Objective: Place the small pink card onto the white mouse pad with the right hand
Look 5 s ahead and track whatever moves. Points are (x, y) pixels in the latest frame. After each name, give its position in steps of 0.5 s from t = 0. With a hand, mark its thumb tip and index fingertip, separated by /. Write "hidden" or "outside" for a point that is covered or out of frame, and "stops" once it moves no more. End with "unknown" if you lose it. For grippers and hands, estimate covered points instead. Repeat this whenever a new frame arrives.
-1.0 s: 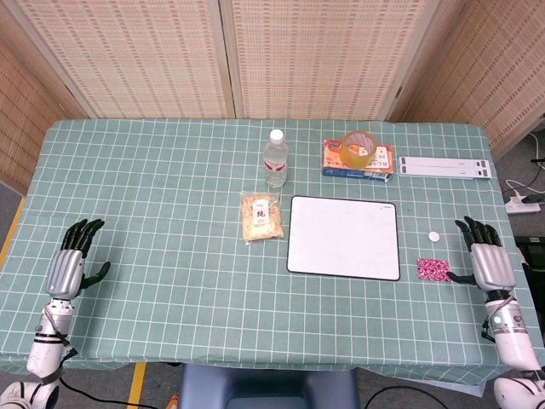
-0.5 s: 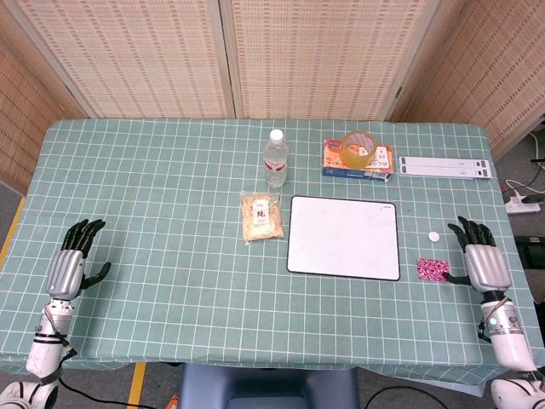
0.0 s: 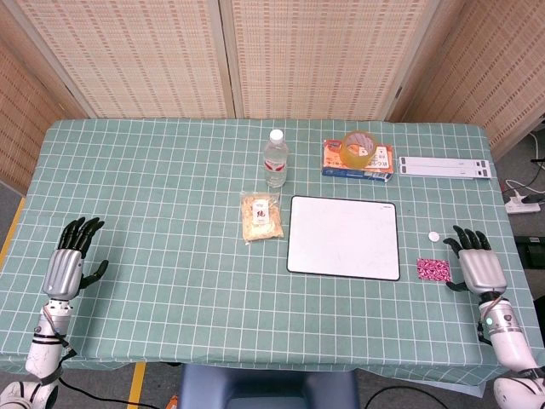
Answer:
pink patterned card: (433, 270) (433, 270) (433, 270) (433, 270) (433, 270) (433, 270) (430, 268) (387, 232) (354, 232) stops
right robot hand: (446, 283)/(444, 241) (440, 285)/(435, 246) (437, 285)/(433, 251) (437, 285)/(435, 256) (439, 283)/(438, 255) (438, 282)/(437, 258) (436, 279)/(436, 256) (394, 244)/(392, 219) (362, 243)/(359, 221) (366, 243)/(359, 202) (405, 238)/(403, 203)

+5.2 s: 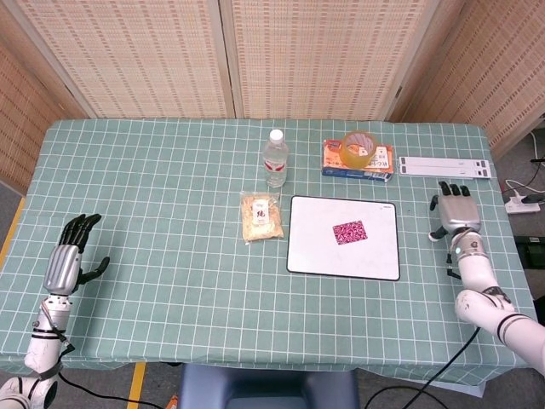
small white disc: (433, 237) (433, 237) (433, 237) (433, 237) (433, 237) (433, 237) (430, 236) (405, 231) (365, 228) (356, 231) (355, 232)
left robot hand: (108, 257)/(101, 216) (109, 257)/(102, 216) (110, 258)/(104, 216) (109, 258)/(103, 216) (109, 257)/(102, 216) (108, 257)/(101, 216) (108, 257)/(101, 216) (106, 256)/(98, 215) (102, 254)/(92, 212) stops
right robot hand: (430, 235)/(432, 209) (433, 239)/(433, 222) (436, 242)/(436, 226) (437, 244)/(437, 229) (434, 244)/(434, 229) (431, 244)/(432, 230) (428, 242)/(428, 229) (403, 237)/(402, 225) (364, 236)/(362, 222) (356, 241)/(352, 224) (366, 242)/(359, 211)

